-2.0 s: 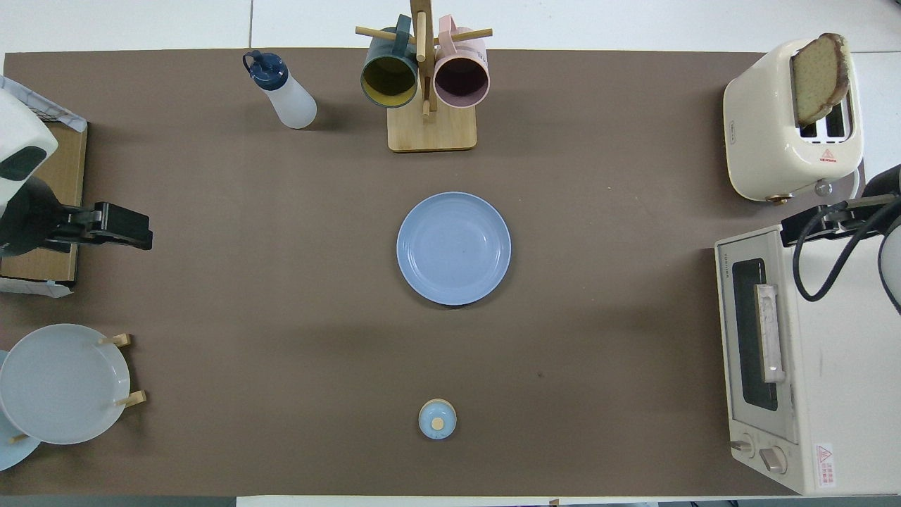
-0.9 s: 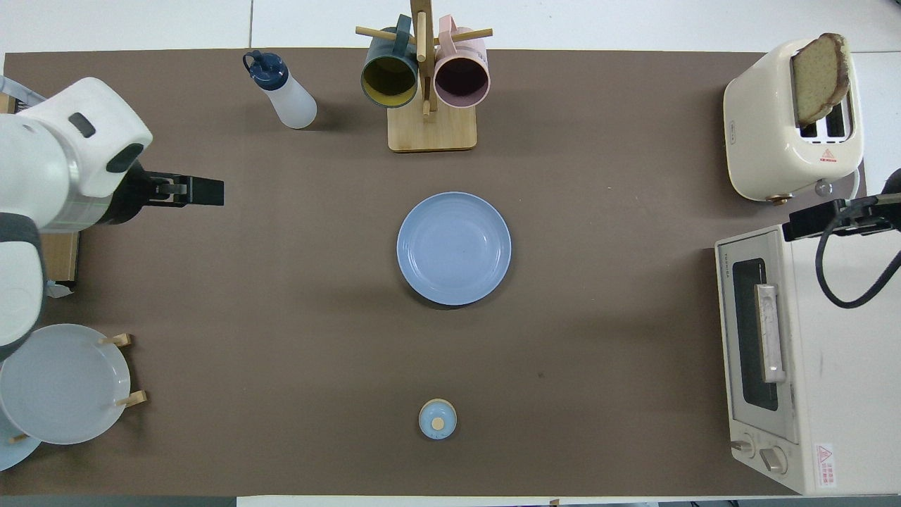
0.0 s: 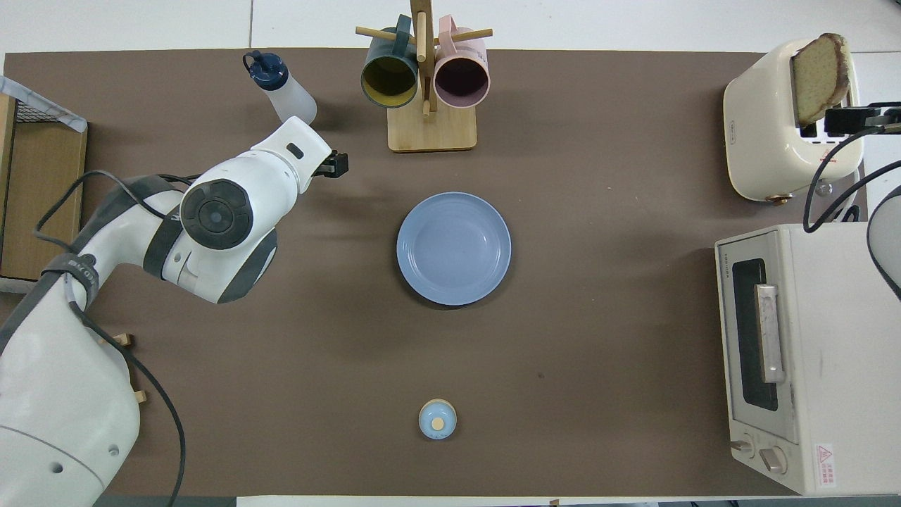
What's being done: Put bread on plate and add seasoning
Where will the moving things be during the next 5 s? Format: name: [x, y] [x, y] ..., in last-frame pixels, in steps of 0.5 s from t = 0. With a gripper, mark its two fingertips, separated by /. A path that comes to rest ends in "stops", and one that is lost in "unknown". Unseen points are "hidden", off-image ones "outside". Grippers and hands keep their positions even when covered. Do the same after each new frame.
slice of bread: [818, 85] [818, 85] [818, 85] [818, 85] [815, 77] [762, 76] [647, 120] [507, 177] [451, 218] [456, 240] [469, 249]
seasoning bottle with blue cap: [283, 92] [283, 92] [283, 92] [283, 92] [283, 92] [283, 92] [283, 91] [276, 86] [260, 73] [248, 63] [240, 81]
robot's left gripper: [332, 153]/[280, 152] [324, 125]/[273, 128] [322, 110]/[272, 115] [318, 103]/[268, 110] [310, 94]/[261, 101] [314, 91]/[266, 99] [312, 89]/[264, 97] [301, 87]/[273, 93] [270, 67]/[247, 73] [269, 62]/[243, 64] [257, 81]/[230, 79]
robot's right gripper: outside/[832, 114] outside/[847, 85] [869, 66]/[830, 63] [847, 72]/[822, 71] [866, 54]/[859, 54] [793, 40]/[788, 41] [665, 87]/[660, 89] [506, 162]/[501, 163] [454, 207]/[449, 207] [468, 231]/[464, 231] [499, 239]/[496, 239]

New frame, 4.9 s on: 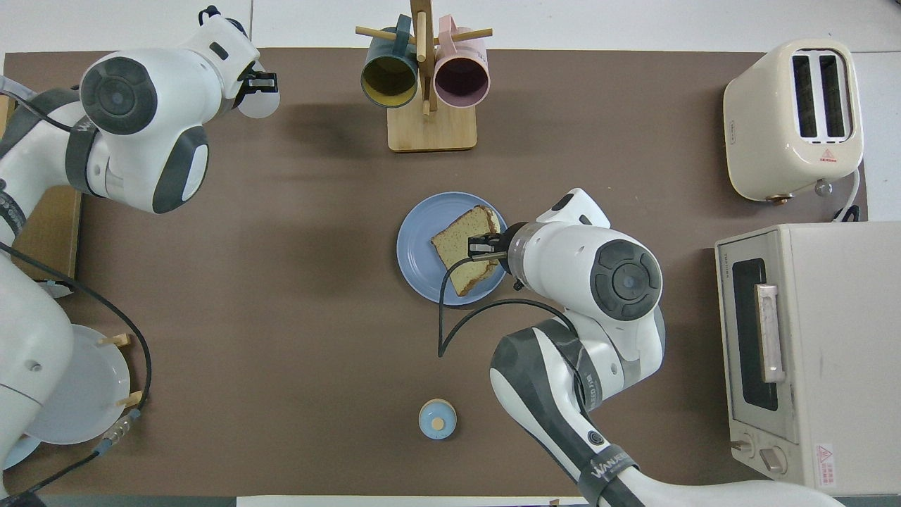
seasoning bottle with blue cap: [241, 70] [236, 112] [240, 190] [286, 252] [304, 258] [307, 256] [307, 256] [307, 256] [305, 255] [303, 253] [302, 245]
robot's left gripper: [262, 76]/[235, 76] [249, 124]/[221, 111] [237, 214]/[224, 184] [273, 283]/[271, 251] [290, 289]/[288, 256] [305, 284]/[301, 252] [305, 285]/[301, 253] [305, 285]/[301, 253] [305, 285]/[301, 253] [305, 284]/[300, 252] [305, 278]/[300, 245]
robot's right gripper: [493, 240]/[489, 240] [516, 238]/[488, 238] [530, 229]/[477, 229] [501, 248]/[442, 240] [482, 271]/[416, 252] [406, 259]/[358, 242] [384, 254]/[346, 239] [367, 246]/[342, 237] [359, 244]/[342, 238] [357, 243]/[340, 236] [352, 231]/[344, 226]

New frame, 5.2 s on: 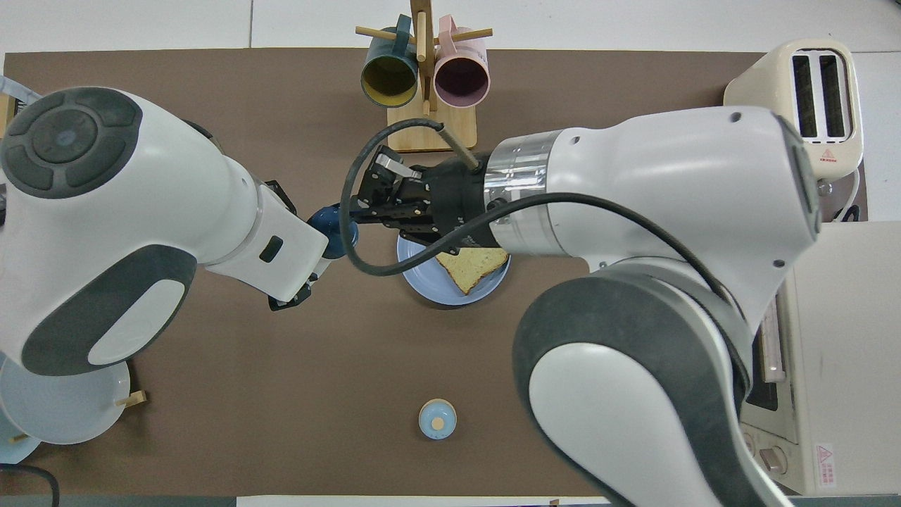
seasoning bottle with blue cap: [301, 241] [311, 249] [317, 250] [342, 253] [372, 248] [381, 236] [374, 229] [358, 218] [348, 207] [363, 192] [388, 198]
robot's left gripper: [308, 275]/[301, 243] [312, 281]/[306, 249] [314, 282]/[307, 251] [322, 281]/[317, 249] [345, 277]/[342, 247] [357, 267]/[355, 239] [355, 246]/[354, 219] [331, 223]/[330, 196] [322, 214]/[322, 187] [336, 190]/[339, 165] [360, 199]/[367, 174]
robot's right gripper: [362, 208]/[357, 204] [384, 183]/[373, 170] [514, 205]/[458, 173] [774, 194]/[702, 188] [830, 194]/[754, 199] [843, 217]/[767, 221] [849, 216]/[772, 219] [848, 222]/[773, 224] [870, 224]/[794, 223] stops

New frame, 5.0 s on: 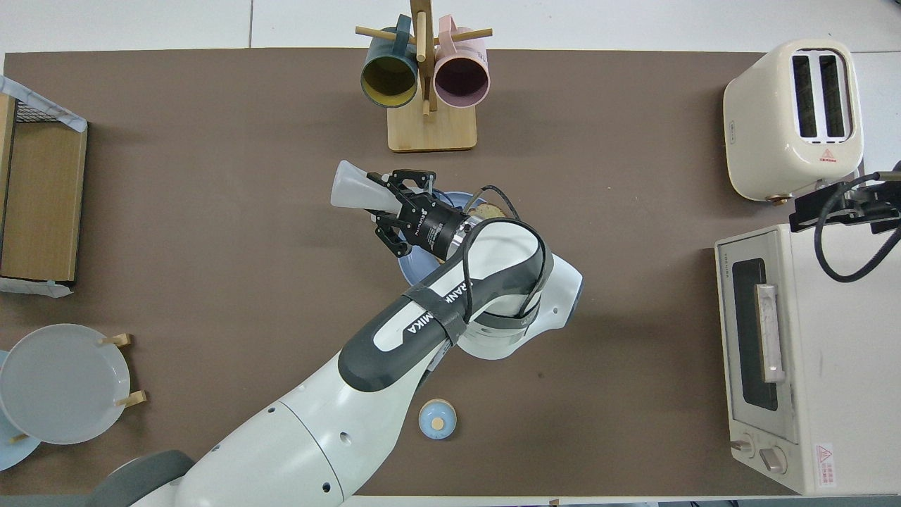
seasoning bottle with blue cap: [389, 199] [366, 183] [364, 181] [367, 183] [391, 201] [355, 182] [294, 136] [266, 91] [273, 81] [276, 84] [276, 90]
robot's left gripper: [361, 200]/[368, 175] [339, 184]/[346, 159] [370, 202]/[379, 177] [343, 186]/[350, 161] [364, 198]/[372, 174] [323, 197]/[324, 168] [271, 169]/[252, 141] [280, 94]/[250, 81] [293, 83]/[266, 78] [292, 86]/[268, 82] [294, 95]/[270, 90]

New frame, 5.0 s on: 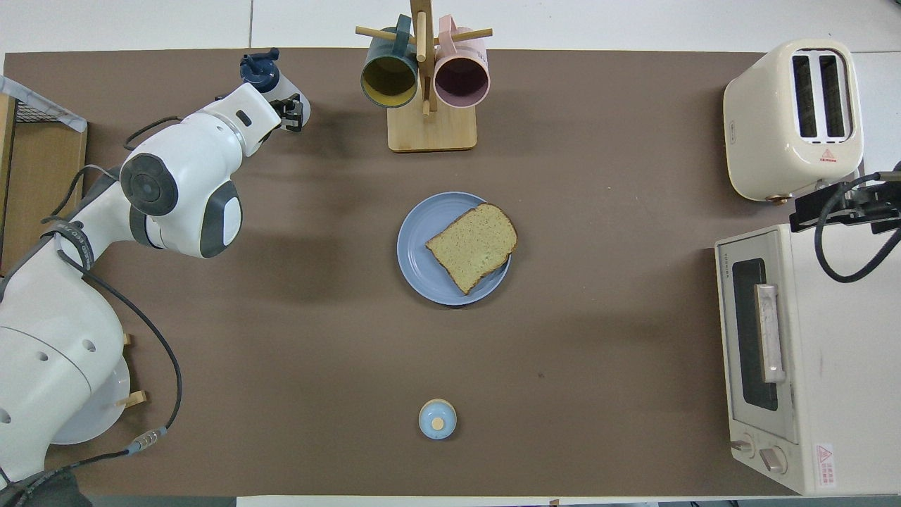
robot's left gripper: [294, 96]/[270, 91] [290, 98]/[270, 93] [298, 104]/[263, 96] [297, 108]/[250, 99] [280, 138]/[230, 126] [338, 177]/[283, 162] [302, 156]/[237, 146] [187, 161]/[110, 150] [169, 176]/[91, 167] [129, 240]/[44, 233] [144, 252]/[68, 250]

